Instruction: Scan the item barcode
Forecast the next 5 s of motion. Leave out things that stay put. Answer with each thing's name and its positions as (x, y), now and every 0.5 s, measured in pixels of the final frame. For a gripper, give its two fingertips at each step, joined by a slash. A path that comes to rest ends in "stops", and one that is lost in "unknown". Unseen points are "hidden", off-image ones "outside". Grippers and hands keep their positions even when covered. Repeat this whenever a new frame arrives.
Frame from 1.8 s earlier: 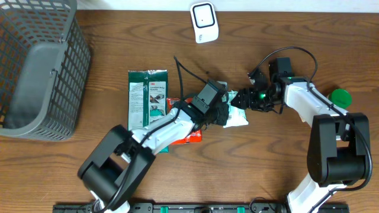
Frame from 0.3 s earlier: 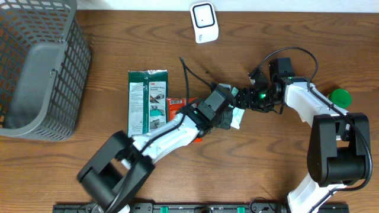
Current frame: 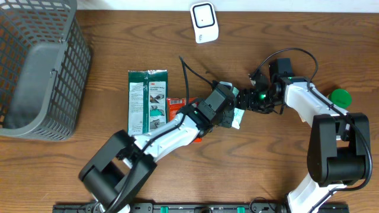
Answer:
mint green wipes packet: (230, 107) (230, 107) (230, 107) (231, 106) (232, 106) (233, 108) (239, 102) (248, 89) (250, 51) (231, 31) (212, 11)
robot's left gripper: (227, 110)/(229, 110) (226, 113)/(228, 113) (225, 113)/(228, 114) (225, 113)/(228, 114) (224, 113)/(230, 114) (220, 104)/(234, 108) (149, 92)/(167, 89) (120, 92)/(143, 85) stops
robot's right gripper: (233, 104)/(246, 107) (234, 103)/(250, 108) (233, 104)/(244, 109) (234, 105)/(241, 108) (236, 107)/(238, 108) (235, 110)/(235, 110) (244, 104)/(245, 104) (251, 90)/(251, 90) (254, 47)/(254, 47) (217, 20)/(217, 20) (204, 3)/(204, 3)

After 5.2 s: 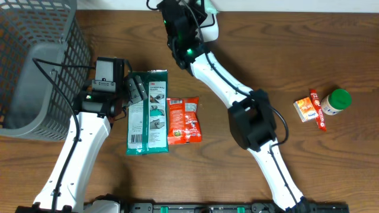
mint green wipes packet: (204, 5) (191, 7) (190, 8) (193, 12) (195, 14) (194, 10) (193, 6) (197, 10) (198, 9) (218, 26) (242, 48)
robot's right gripper: outside (191, 8)/(191, 8) (191, 8)/(191, 8) (195, 10)/(195, 10) (194, 17)/(194, 17) (194, 10)/(194, 10) (193, 8)/(193, 8) (197, 16)/(197, 16) (197, 13)/(197, 13) (203, 9)/(203, 9) (238, 40)/(238, 40)

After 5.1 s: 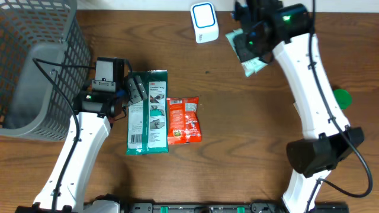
mint green wipes packet: (246, 53) (259, 84) (260, 99) (262, 100) (262, 100) (262, 100) (264, 101) (277, 96) (276, 93) stops
robot's right gripper: (244, 50)/(244, 50) (259, 83)/(259, 83) (258, 95)/(263, 95) (257, 94)/(277, 92) (249, 84)/(268, 80) (239, 96)/(241, 95) (250, 103)/(251, 102) (268, 104)/(269, 104) (261, 102)/(261, 102) (280, 82)/(280, 82) (297, 85)/(297, 85)

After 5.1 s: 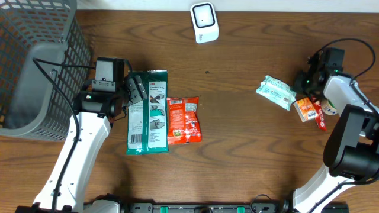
mint green wipes packet: (276, 92) (273, 95) (273, 95) (275, 97) (281, 102) (282, 102) stops
robot's right gripper: (296, 86)/(296, 86) (288, 102)/(289, 103) (271, 81)/(280, 82) (251, 85)/(259, 85) (263, 89)/(272, 90) (252, 95)/(262, 95) (258, 104)/(268, 105) (245, 99)/(256, 101) (230, 99)/(243, 98) (196, 105)/(210, 104) (187, 112)/(201, 110)

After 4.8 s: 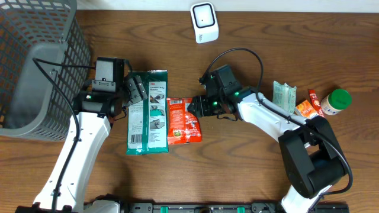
red snack pouch: (184, 121) (184, 121) (184, 121) (194, 120) (206, 119) (214, 118) stops
robot's left gripper: (117, 94)/(141, 85) (117, 94)/(141, 85) (117, 94)/(141, 85) (117, 94)/(141, 85) (117, 94)/(141, 85) (117, 94)/(141, 85) (117, 93)/(141, 85) (180, 100)/(182, 100) (200, 110)/(202, 111) stops
robot's right gripper: (188, 110)/(202, 109) (183, 115)/(196, 114) (182, 119)/(195, 118) (195, 117)/(195, 117) (225, 111)/(236, 108) (227, 110)/(243, 105) (223, 112)/(238, 107) (226, 115)/(241, 111) (230, 114)/(244, 112) (224, 119)/(235, 119) (218, 118)/(224, 118)

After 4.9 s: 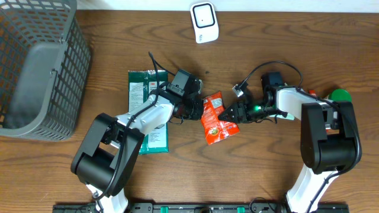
red snack pouch: (216, 118) (215, 119) (214, 121) (216, 123) (220, 123) (222, 123) (221, 125) (229, 121) (242, 113) (241, 111) (237, 110)
robot's left gripper: (201, 112)/(202, 113) (200, 113)/(202, 113) (197, 109)/(206, 110) (184, 94)/(198, 96) (175, 100)/(190, 101) (196, 114)/(203, 116) (200, 122)/(207, 123) (199, 121)/(206, 123) (173, 97)/(184, 97) (132, 100)/(146, 97) (129, 99)/(144, 96)
robot's right gripper: (219, 118)/(226, 119) (215, 119)/(219, 119) (216, 119)/(217, 119) (219, 119)/(219, 119) (228, 120)/(228, 120) (225, 123)/(234, 121) (221, 127)/(229, 126) (221, 129)/(222, 129) (239, 115)/(240, 115) (241, 116)/(242, 115) (238, 114)/(239, 113)

